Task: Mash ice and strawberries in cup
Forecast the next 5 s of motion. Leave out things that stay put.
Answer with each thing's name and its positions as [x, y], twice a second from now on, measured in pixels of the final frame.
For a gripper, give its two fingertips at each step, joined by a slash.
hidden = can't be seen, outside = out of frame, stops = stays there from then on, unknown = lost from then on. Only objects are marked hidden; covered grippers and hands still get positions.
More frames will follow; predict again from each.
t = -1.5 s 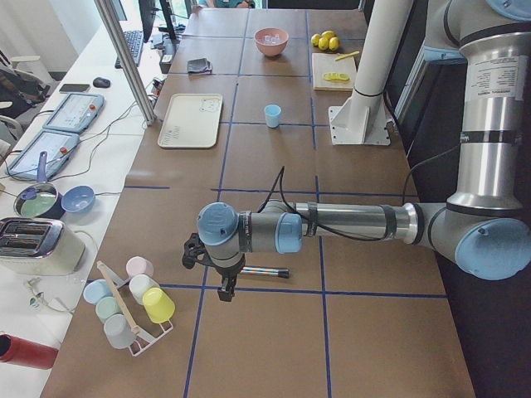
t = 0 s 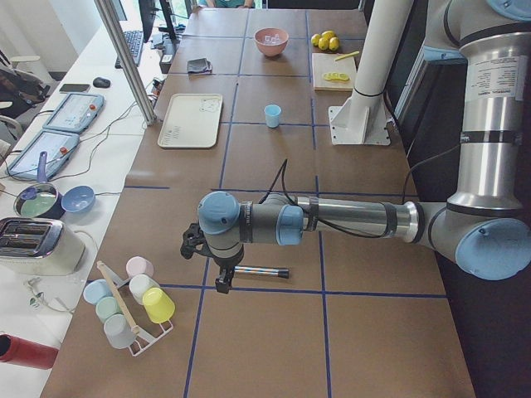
robot's left gripper: [229, 286]/[238, 257] [228, 283]/[237, 254] [227, 282]/[237, 252] [227, 281]/[236, 252] [226, 280]/[236, 251] [226, 279]/[236, 250] [226, 277]/[236, 247] [225, 275]/[235, 246] stops
robot's right gripper: [264, 4]/outside [268, 10]/[267, 4] [274, 18]/[271, 12] [278, 26]/[276, 21] [280, 32]/[278, 27] [281, 36]/[279, 31] [278, 38]/[276, 33] stops

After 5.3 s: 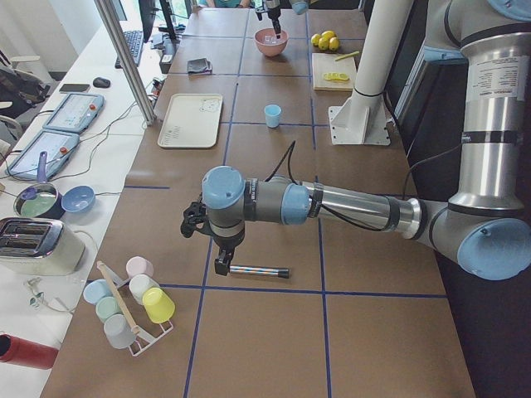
clear ice cube: [278, 38] [273, 25] [265, 17] [256, 26] [262, 54] [267, 77] [270, 97] hidden hidden hidden hidden
robot's right gripper: [279, 39]/[278, 37] [276, 25]/[275, 23] [266, 16]/[265, 13] [255, 25]/[255, 23] [263, 55]/[263, 52] [268, 91]/[269, 87] [273, 104]/[274, 100] [275, 107]/[275, 104] [275, 110]/[275, 106] [274, 111]/[275, 102] [269, 104]/[271, 92]

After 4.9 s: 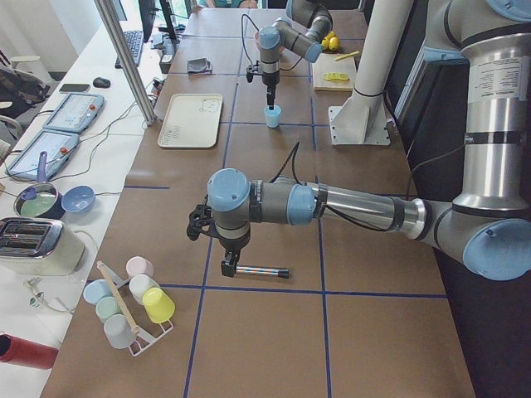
robot's left gripper: [233, 270]/[242, 241] [232, 270]/[241, 240] [232, 268]/[241, 239] [232, 265]/[241, 237] [231, 263]/[240, 234] [231, 260]/[239, 231] [230, 258]/[239, 229] [230, 256]/[239, 227] stops
robot's right gripper: [270, 107]/[272, 95] [266, 86]/[268, 75] [267, 57]/[268, 47] [268, 38]/[269, 29] [268, 31]/[270, 23] [269, 35]/[272, 27] [270, 38]/[273, 29] [271, 41]/[274, 32] [273, 44]/[275, 36] stops

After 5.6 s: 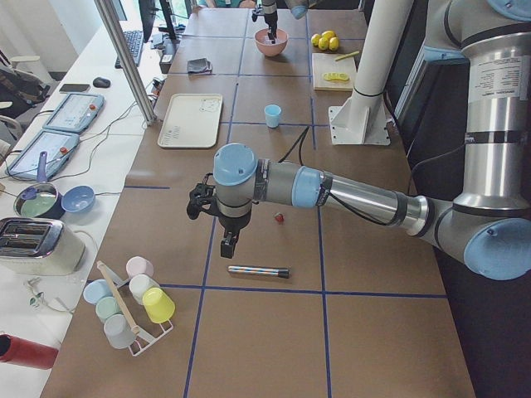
clear ice cube: [273, 42] [271, 36] [269, 49] [268, 65] [267, 82] [268, 92] [271, 101] [272, 108] hidden hidden hidden
robot's right gripper: [274, 44]/[275, 40] [272, 38]/[272, 36] [264, 34]/[264, 32] [260, 52]/[261, 50] [265, 80]/[265, 77] [272, 101]/[273, 98] [272, 108]/[273, 105] [275, 109]/[275, 106] [274, 111]/[276, 103] [270, 106]/[273, 94] [261, 71]/[265, 62]

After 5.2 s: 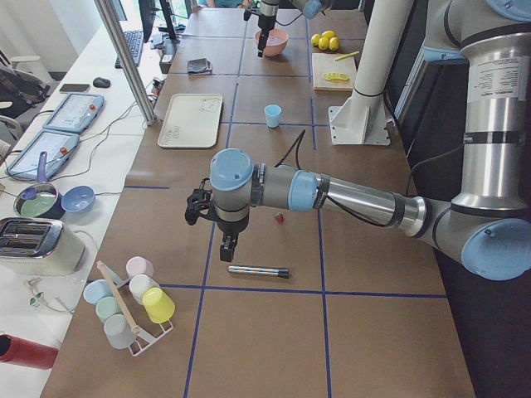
robot's right gripper: [261, 60]/[264, 51] [260, 38]/[262, 30] [261, 30]/[262, 23] [263, 33]/[265, 25] [264, 36]/[267, 28] [267, 41]/[269, 32] [267, 42]/[269, 34] [267, 42]/[269, 36] [267, 42]/[269, 37] [267, 42]/[269, 37] [264, 39]/[265, 37]

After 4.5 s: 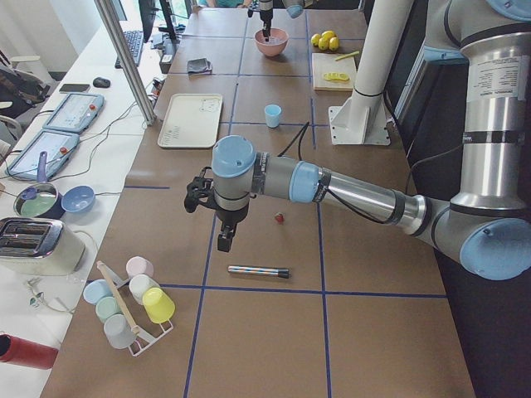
clear ice cube: [267, 41] [263, 37] [258, 33] [259, 42] [266, 66] [273, 90] hidden hidden hidden hidden hidden
robot's left gripper: [227, 248]/[236, 219] [227, 248]/[236, 219] [227, 248]/[236, 220] [228, 249]/[237, 221] [228, 251]/[237, 222] [228, 252]/[237, 224] [228, 253]/[237, 225] [228, 255]/[236, 226] [227, 254]/[235, 226] [226, 246]/[236, 219] [237, 236]/[244, 210]
robot's right gripper: [267, 42]/[269, 37] [264, 39]/[265, 37] [259, 31]/[260, 29] [255, 43]/[256, 41] [267, 72]/[267, 70] [274, 95]/[274, 93] [273, 104]/[274, 101] [273, 107]/[273, 103] [273, 108]/[274, 101] [268, 101]/[270, 90] [257, 76]/[259, 66]

